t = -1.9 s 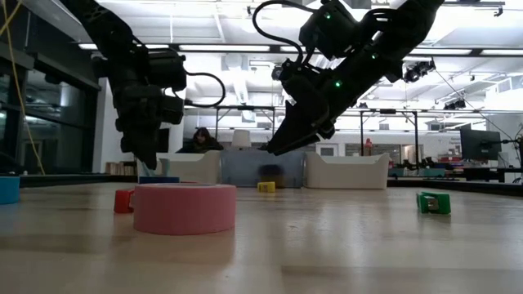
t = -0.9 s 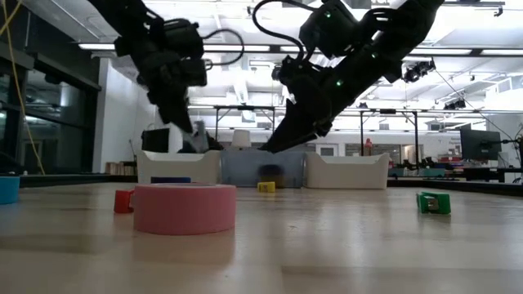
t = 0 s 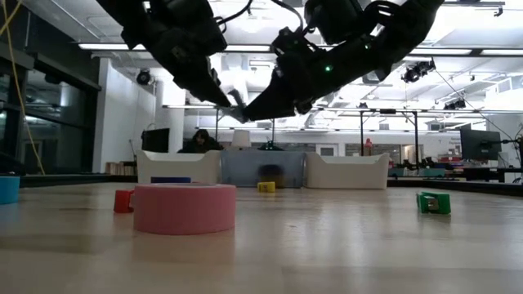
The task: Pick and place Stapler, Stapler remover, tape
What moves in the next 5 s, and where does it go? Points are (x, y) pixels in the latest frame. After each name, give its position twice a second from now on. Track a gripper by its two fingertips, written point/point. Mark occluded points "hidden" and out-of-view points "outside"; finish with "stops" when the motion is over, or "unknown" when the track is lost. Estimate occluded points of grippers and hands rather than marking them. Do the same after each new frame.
pale blue stapler: (234, 108) (238, 98) (238, 98) (261, 116) (285, 135) hidden hidden hidden hidden hidden hidden
robot's left gripper: (227, 103)/(227, 103) (234, 96)/(234, 96) (233, 97)/(233, 96) (228, 104)/(223, 101) (196, 119)/(190, 120) (189, 124)/(183, 125) (187, 124)/(181, 125) (172, 131)/(164, 131) (140, 124)/(130, 124) (93, 95)/(75, 89) (56, 87)/(21, 82)
robot's right gripper: (243, 114)/(249, 117) (242, 109)/(246, 111) (244, 111)/(245, 111) (250, 121)/(250, 121) (288, 152)/(288, 152) (300, 143)/(301, 143) (333, 161)/(333, 161) (337, 165)/(338, 164) (339, 162)/(343, 160) (339, 139)/(343, 139) (341, 133)/(342, 135)

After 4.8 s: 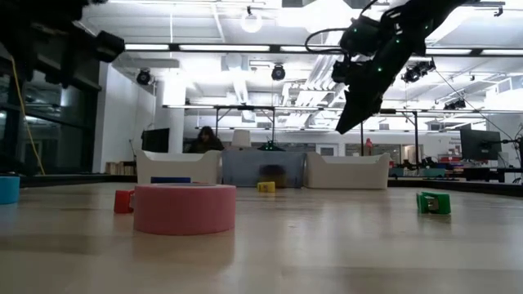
robot's left gripper: (68, 85)/(37, 79) (47, 99)/(10, 94) (41, 119)/outside (21, 145)/outside (27, 145)/outside (12, 165)/outside (17, 166)/outside (1, 167)/outside outside outside (13, 127)/(12, 127)
robot's right gripper: (337, 132)/(340, 134) (342, 133)/(342, 135) (347, 132)/(346, 135) (349, 132)/(347, 134) (349, 131)/(347, 133) (348, 128)/(345, 131) stops

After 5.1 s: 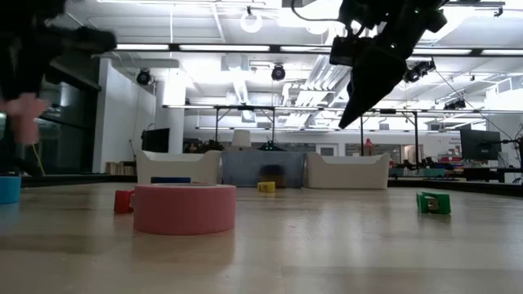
pink stapler: (24, 116) (152, 57) (244, 31) (285, 11) (286, 11) (285, 11) (285, 11) (286, 22) (296, 57) (320, 105) (339, 143)
robot's left gripper: (37, 112)/(36, 112) (160, 55)/(160, 55) (254, 24)/(254, 24) (282, 9)/(282, 9) (283, 6)/(283, 6) (283, 6)/(283, 6) (283, 5)/(283, 6) (284, 5)/(281, 8) (255, 35)/(252, 44) (194, 84)/(185, 92) (165, 116)/(155, 125)
robot's right gripper: (342, 126)/(341, 128) (308, 107)/(307, 109) (303, 67)/(300, 67) (298, 30)/(296, 32) (297, 16)/(296, 19) (297, 13)/(297, 14) (297, 13)/(297, 13) (297, 17)/(297, 17) (303, 66)/(303, 66) (325, 118)/(325, 118) (344, 147)/(344, 147)

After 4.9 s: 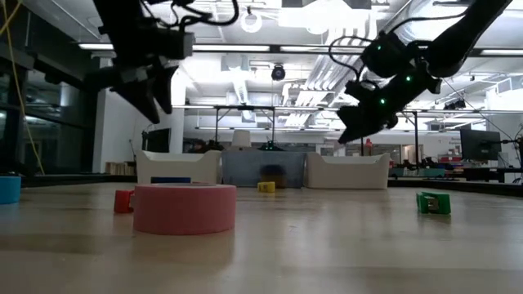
dark blue tape roll: (171, 185) (171, 185) (171, 185) (171, 185) (169, 184) (166, 184) (181, 167) (207, 140) (234, 112) (245, 119) (245, 146)
robot's left gripper: (170, 111)/(159, 120) (160, 129)/(150, 139) (164, 128)/(152, 138) (174, 141)/(159, 147) (171, 171)/(152, 175) (162, 190)/(150, 193) (158, 186)/(155, 186) (199, 126)/(197, 127) (237, 100)/(236, 101) (251, 122)/(251, 123) (244, 150)/(245, 151)
robot's right gripper: (340, 142)/(340, 142) (346, 151)/(348, 151) (344, 151)/(349, 151) (340, 151)/(345, 151) (342, 154)/(346, 154) (343, 154)/(347, 155) (342, 154)/(346, 155) (335, 148)/(338, 149) (329, 143)/(332, 144) stops

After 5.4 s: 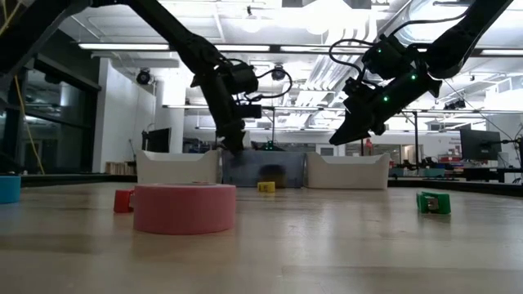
dark blue tape roll: (239, 158) (241, 160) (243, 165) (244, 172) (245, 172) (246, 173) (245, 177) stops
robot's left gripper: (242, 161)/(242, 161) (245, 161)/(245, 162) (245, 161)/(244, 162) (245, 161)/(245, 162) (248, 152)/(249, 153) (244, 153)/(246, 154) (246, 162)/(250, 161) (245, 166)/(246, 166) (237, 135)/(237, 135) (204, 116)/(193, 113) (165, 95)/(146, 90)
robot's right gripper: (330, 144)/(334, 144) (330, 144)/(334, 144) (331, 145)/(335, 146) (332, 145)/(335, 146) (333, 147)/(336, 148) (333, 147)/(336, 148) (333, 147)/(336, 148) (335, 150)/(338, 151) (335, 150)/(339, 151) (338, 153)/(341, 154) (341, 156)/(343, 156)

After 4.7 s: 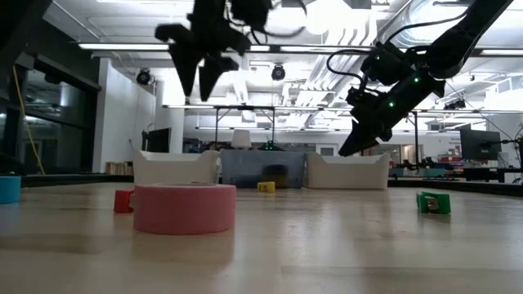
light blue tape roll: (5, 190) (5, 190) (5, 190) (5, 190) (5, 190) (5, 189) (6, 188) (22, 184) (130, 145) (206, 121) (250, 125)
robot's left gripper: (202, 100)/(187, 97) (132, 108)/(111, 104) (63, 152)/(29, 150) (51, 152)/(12, 150) (14, 145)/outside outside outside (0, 191)/outside (120, 156)/(116, 156) (210, 119)/(209, 119) (248, 129)/(247, 130)
robot's right gripper: (340, 155)/(343, 156) (340, 155)/(343, 156) (349, 133)/(349, 135) (370, 134)/(367, 137) (385, 137)/(379, 140) (388, 128)/(384, 130) (404, 115)/(395, 117) (406, 115)/(397, 117) (403, 116)/(394, 118) (398, 116)/(391, 117) (397, 117)/(390, 119)

